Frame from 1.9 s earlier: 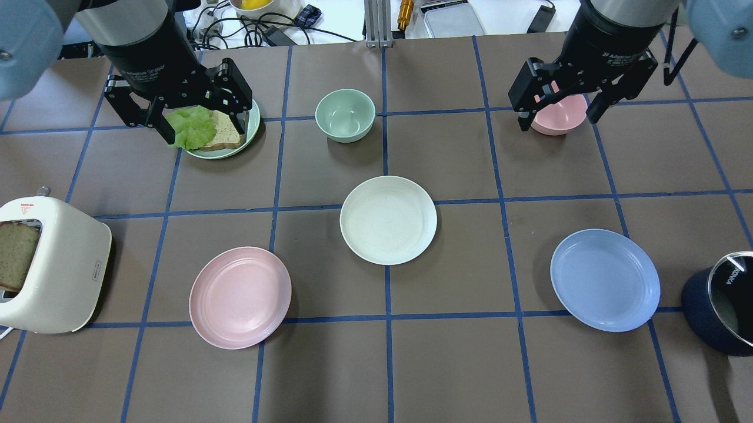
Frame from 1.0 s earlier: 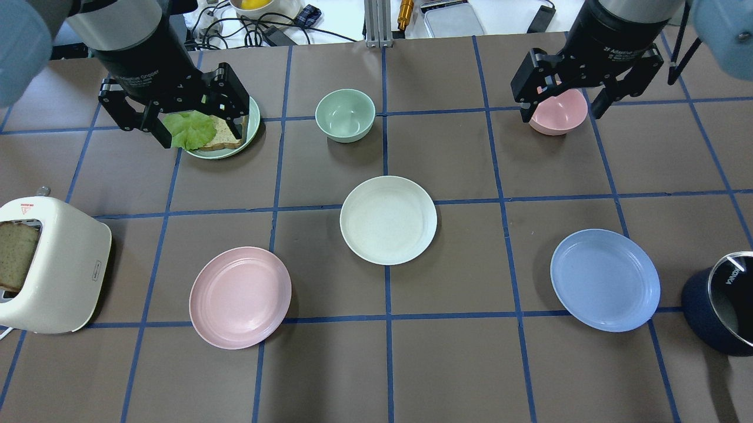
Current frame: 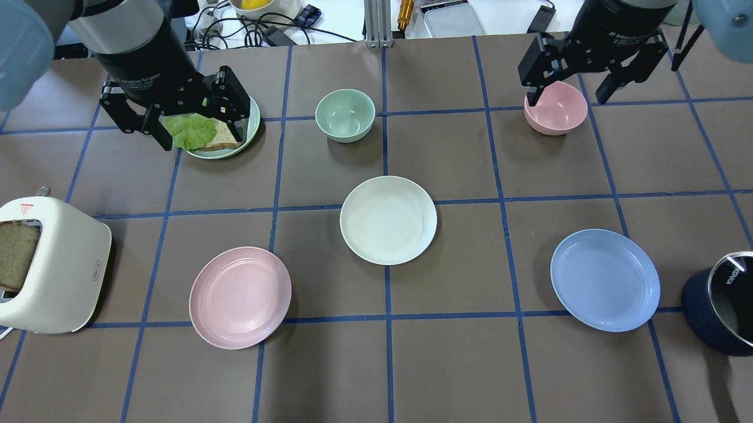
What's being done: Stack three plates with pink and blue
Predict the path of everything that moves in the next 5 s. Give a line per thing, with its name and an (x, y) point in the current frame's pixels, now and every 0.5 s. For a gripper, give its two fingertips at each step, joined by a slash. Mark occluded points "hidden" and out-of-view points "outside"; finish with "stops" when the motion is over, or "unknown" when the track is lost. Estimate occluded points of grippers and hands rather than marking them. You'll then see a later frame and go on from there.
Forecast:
pink plate: (240, 297) (240, 297) (240, 297) (240, 297) (240, 297) (238, 296) (234, 283) (271, 239) (336, 216) (364, 222) (385, 221)
blue plate: (605, 280) (605, 280) (605, 280) (605, 280) (605, 280) (605, 280) (605, 280) (605, 277) (608, 264) (614, 235) (614, 204)
robot's left gripper: (174, 145)/(238, 137) (184, 155)/(246, 147) (216, 218)/(270, 212) (255, 268)/(301, 266) (264, 297)/(306, 295) (281, 304)/(290, 303) (280, 271)/(283, 271) (308, 213)/(310, 212) (392, 188)/(394, 188) (419, 204)/(422, 203) (427, 198)/(429, 198)
robot's right gripper: (534, 100)/(597, 99) (585, 112)/(647, 109) (616, 174)/(667, 170) (628, 227)/(674, 222) (627, 247)/(669, 243) (625, 261)/(661, 258) (636, 271)/(657, 269) (646, 273)/(649, 272) (659, 256)/(661, 256) (672, 225)/(674, 224) (667, 198)/(669, 198)

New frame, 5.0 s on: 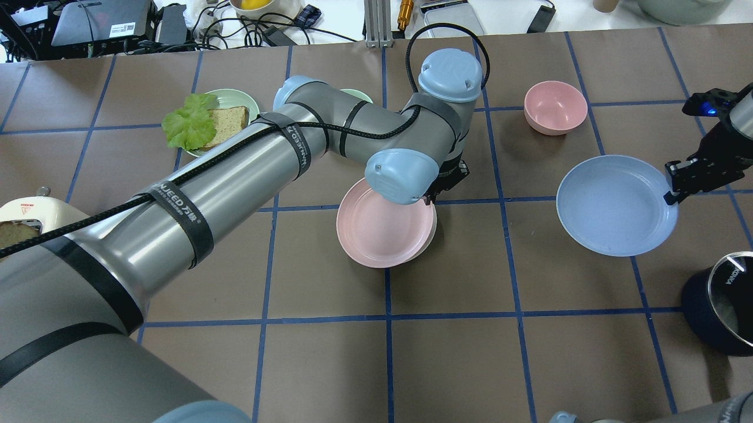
blue plate: (616, 206) (586, 184) (557, 179) (502, 179) (442, 183) (413, 194) (395, 200) (390, 210) (389, 216) stops
robot's left gripper: (426, 200)/(428, 199) (431, 191)/(434, 190) (406, 177)/(441, 166) (333, 148)/(381, 137) (255, 135)/(315, 128) (208, 134)/(272, 127) (197, 144)/(260, 137) (196, 140)/(259, 134) stops
robot's right gripper: (668, 201)/(670, 201) (637, 180)/(639, 180) (608, 178)/(610, 178) (554, 180)/(556, 180) (491, 187)/(493, 188) (453, 203)/(456, 203) (441, 209)/(443, 210) (437, 206)/(443, 208) (448, 163)/(484, 173) (480, 110)/(532, 117) (510, 102)/(573, 100)

